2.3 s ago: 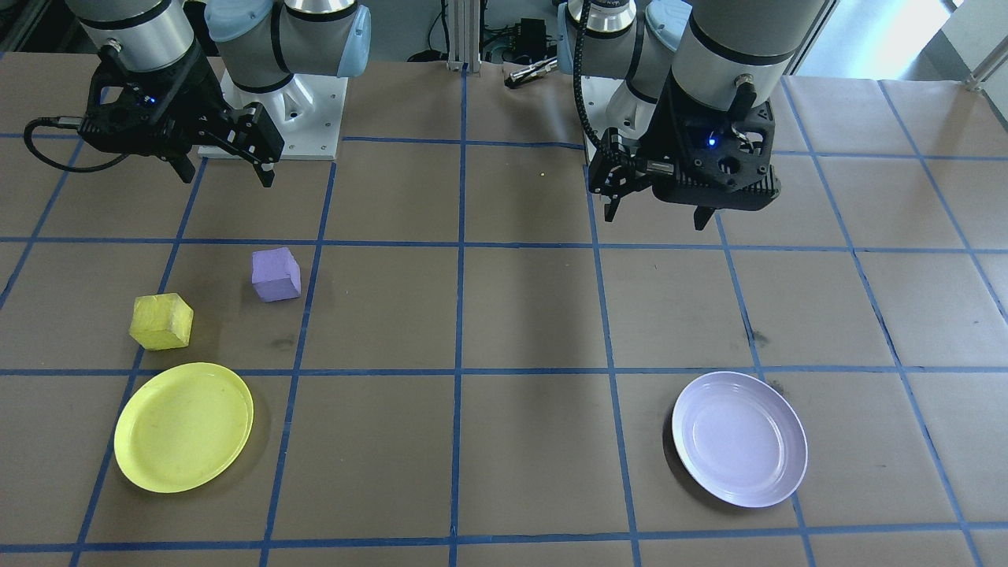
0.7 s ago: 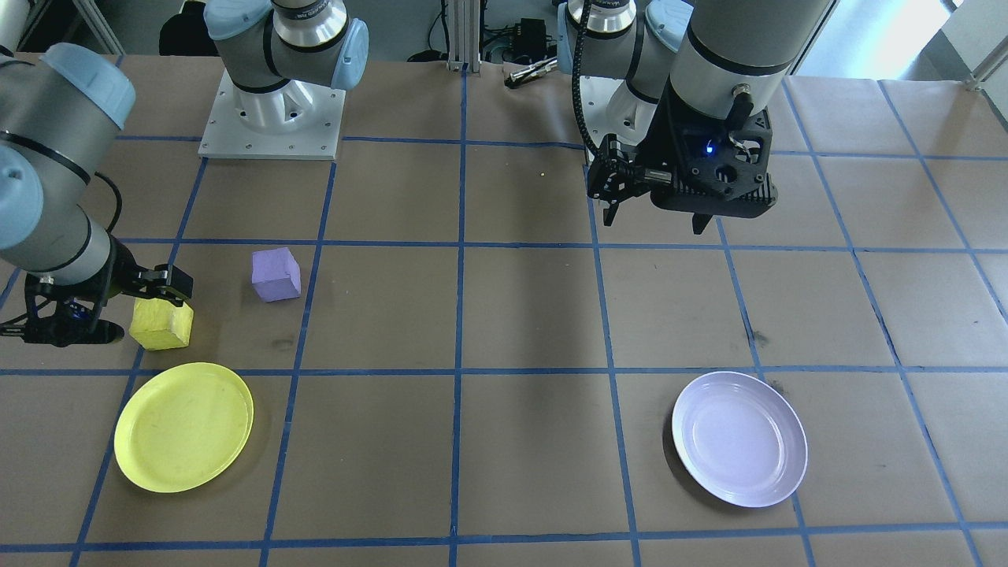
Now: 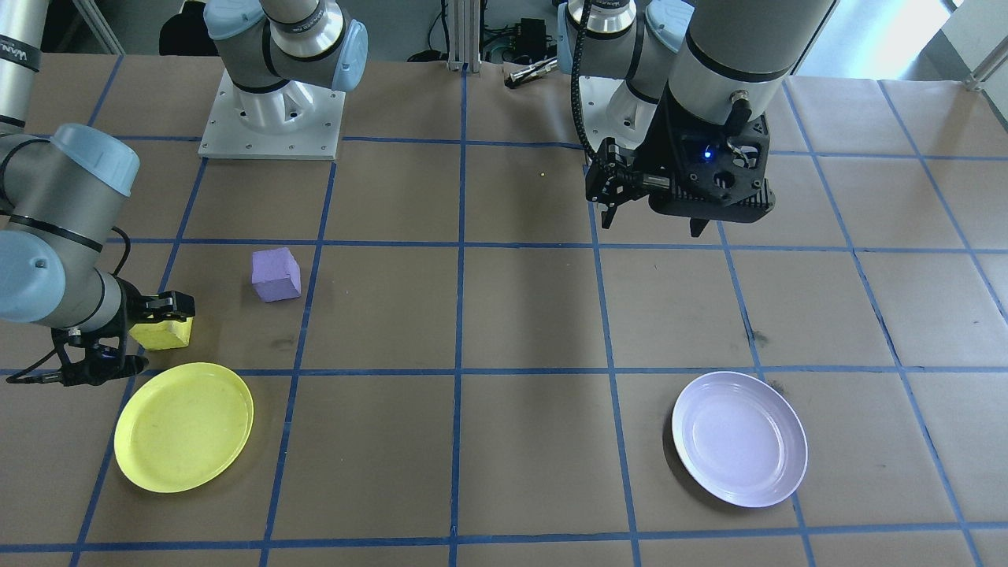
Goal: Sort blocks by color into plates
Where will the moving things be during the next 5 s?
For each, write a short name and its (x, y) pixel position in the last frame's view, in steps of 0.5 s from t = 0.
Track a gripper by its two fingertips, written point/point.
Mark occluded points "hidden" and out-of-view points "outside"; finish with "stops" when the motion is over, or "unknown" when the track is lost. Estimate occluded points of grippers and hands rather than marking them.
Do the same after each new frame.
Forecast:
yellow block: (162, 321) (162, 321) (162, 321) (140, 334) (112, 351) (131, 370) (156, 390) (181, 410) stops
left gripper: (189, 310)/(142, 361) (187, 315)/(147, 357) (185, 319)/(152, 353) (163, 329)/(127, 363) (136, 340)/(96, 376) (163, 339)/(119, 381) (199, 337)/(152, 384) (234, 334)/(184, 387) (284, 265)/(252, 320) (294, 257)/(266, 313) (303, 250)/(278, 308)

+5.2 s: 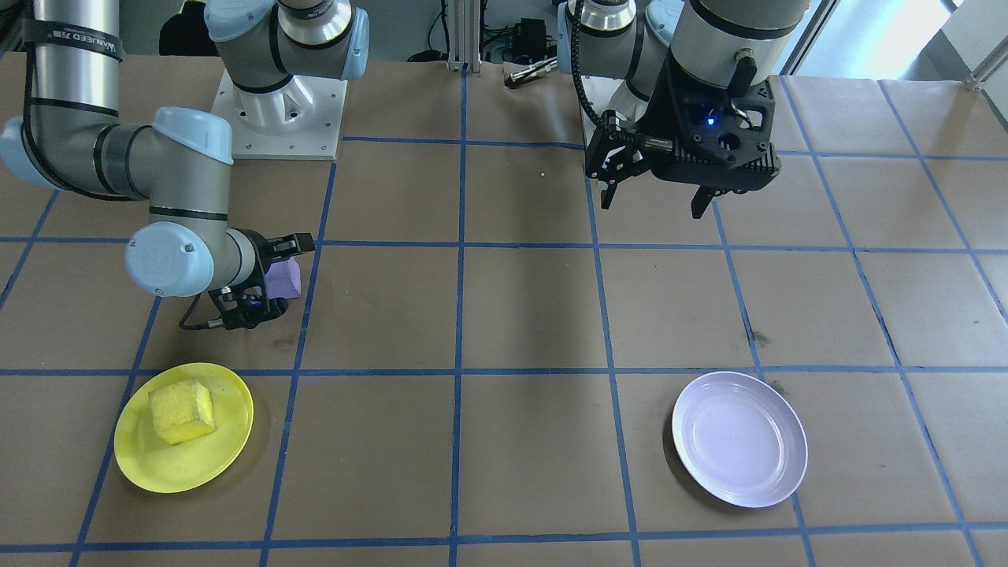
purple block: (276, 274) (314, 269) (353, 265) (399, 269) (457, 292) (515, 315) (535, 323) stops
left gripper: (307, 247)/(283, 306) (342, 245)/(310, 290) (377, 243)/(337, 275) (419, 247)/(375, 271) (478, 266)/(437, 290) (537, 285)/(500, 310) (514, 296)/(464, 322) (391, 288)/(328, 310) (306, 250)/(239, 263) (247, 203)/(178, 205) (253, 206)/(178, 208)
right gripper: (605, 208)/(696, 217) (610, 207)/(701, 216) (614, 206)/(707, 214) (618, 205)/(711, 213) (619, 206)/(711, 214) (620, 206)/(712, 215) (620, 208)/(710, 217) (610, 222)/(699, 228) (569, 244)/(656, 253) (517, 269)/(600, 282) (516, 290)/(585, 301)

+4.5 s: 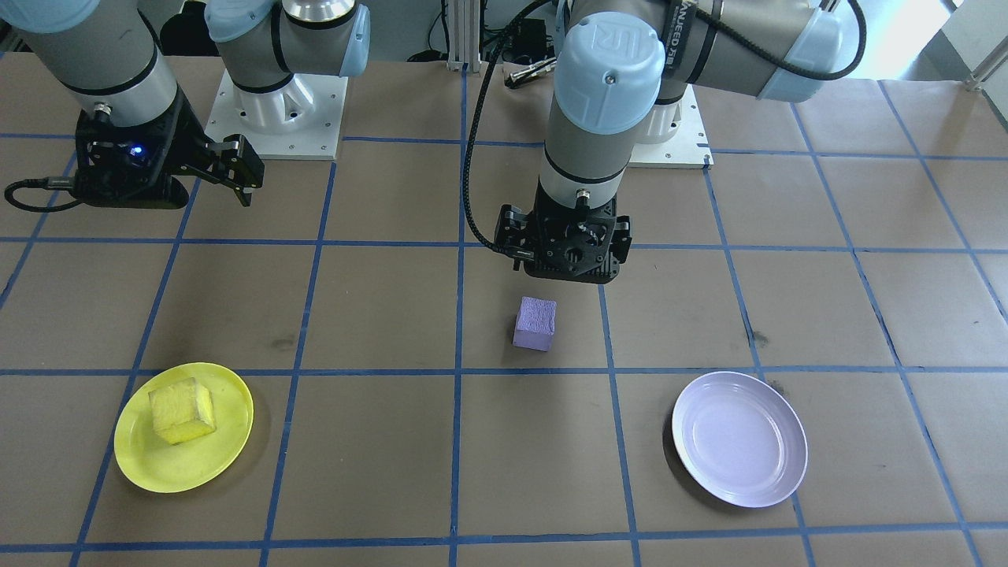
purple block: (535, 323) (535, 323) (535, 323) (539, 323) (576, 322) (614, 322) (664, 336) (731, 371) (761, 398) (751, 410) (749, 413)
right gripper: (517, 269)/(600, 282) (516, 290)/(585, 301) (514, 311)/(570, 321) (517, 330)/(559, 339) (554, 326)/(597, 339) (592, 322)/(636, 340) (643, 333)/(684, 358) (713, 365)/(748, 402) (747, 391)/(780, 431) (739, 403)/(776, 442) (736, 398)/(782, 446)

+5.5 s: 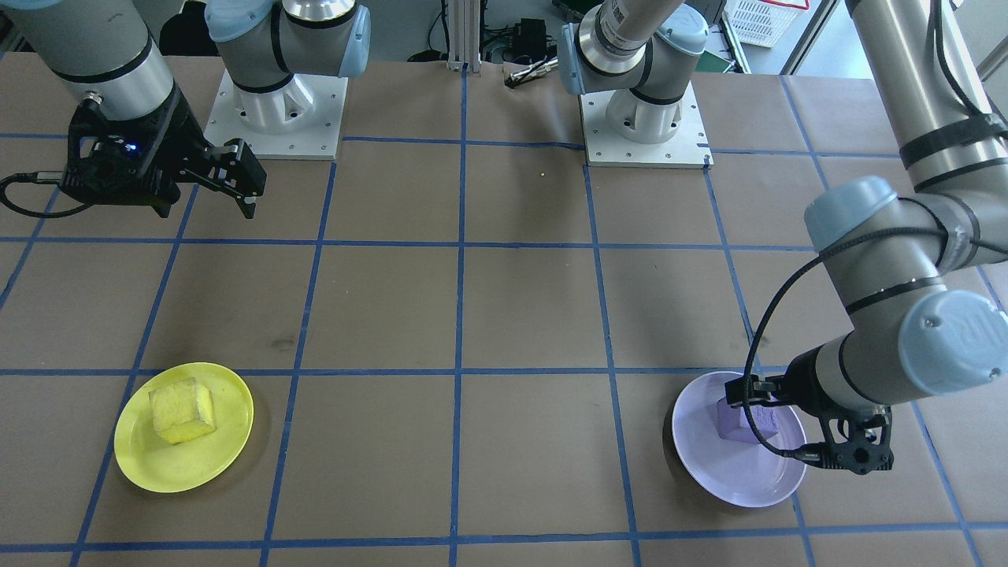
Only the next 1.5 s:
right gripper: (732, 392)/(787, 450) (701, 315)/(773, 348) (670, 238)/(759, 246) (663, 221)/(753, 224)

